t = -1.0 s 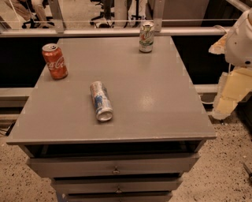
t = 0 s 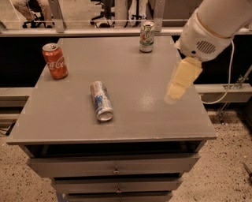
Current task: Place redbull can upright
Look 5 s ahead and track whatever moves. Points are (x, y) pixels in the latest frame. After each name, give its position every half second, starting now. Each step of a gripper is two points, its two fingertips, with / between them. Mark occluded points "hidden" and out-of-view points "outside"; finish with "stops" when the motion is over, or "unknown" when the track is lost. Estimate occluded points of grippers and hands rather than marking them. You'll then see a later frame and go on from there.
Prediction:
blue and silver Red Bull can: (101, 101) (101, 101) (101, 101) (101, 101) (101, 101) (102, 98) (105, 87) (107, 77) (96, 70) (92, 62) (93, 56)
robot gripper with yellow fingers: (169, 101)/(176, 45) (126, 93)/(147, 45) (88, 93)/(124, 54) (77, 97)/(123, 68) (75, 100)/(120, 78) (78, 98)/(118, 81) (85, 84)/(115, 71) (92, 69)/(112, 61) (82, 60)/(98, 53) (79, 46)/(94, 39) (81, 38)/(94, 32)

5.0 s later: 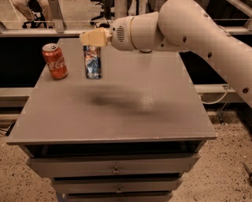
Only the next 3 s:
blue and silver Red Bull can: (93, 56) (87, 59) (86, 63) (87, 69) (89, 74) (91, 76) (92, 76)
robot gripper with yellow fingers: (81, 38)/(94, 32) (75, 45)/(89, 37) (74, 53)/(87, 42) (74, 61)/(87, 48) (76, 67)/(89, 53) (78, 71)/(93, 53) (77, 76)/(100, 51)

